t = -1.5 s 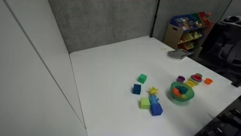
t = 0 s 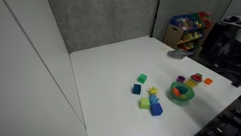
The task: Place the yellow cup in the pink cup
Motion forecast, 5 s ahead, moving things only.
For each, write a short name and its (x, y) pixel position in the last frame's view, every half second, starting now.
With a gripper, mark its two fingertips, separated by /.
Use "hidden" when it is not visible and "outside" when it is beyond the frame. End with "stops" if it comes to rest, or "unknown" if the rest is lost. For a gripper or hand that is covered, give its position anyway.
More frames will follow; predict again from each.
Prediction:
yellow cup: (190, 84) (190, 84) (190, 84) (190, 84) (190, 84) (193, 85) (197, 87) (200, 83) (202, 78) (202, 74) (200, 76)
gripper: (229, 69)/(216, 71) (219, 74)/(205, 74) (212, 79)/(198, 79) (206, 84)/(194, 83) (203, 86)/(191, 85) (198, 87)/(194, 86) (201, 88)/(200, 88) (208, 84)/(207, 84) (210, 78)/(208, 77) (208, 75)/(207, 75) (205, 76)/(204, 76)

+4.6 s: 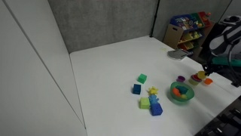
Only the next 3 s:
yellow cup: (202, 75) (200, 76) (198, 77) stops
gripper: (208, 76)/(206, 76) (205, 76)/(204, 76) (203, 77)/(202, 76) (209, 74)/(200, 72) (216, 69)/(203, 68) (233, 56)/(219, 58) outside/(233, 44)

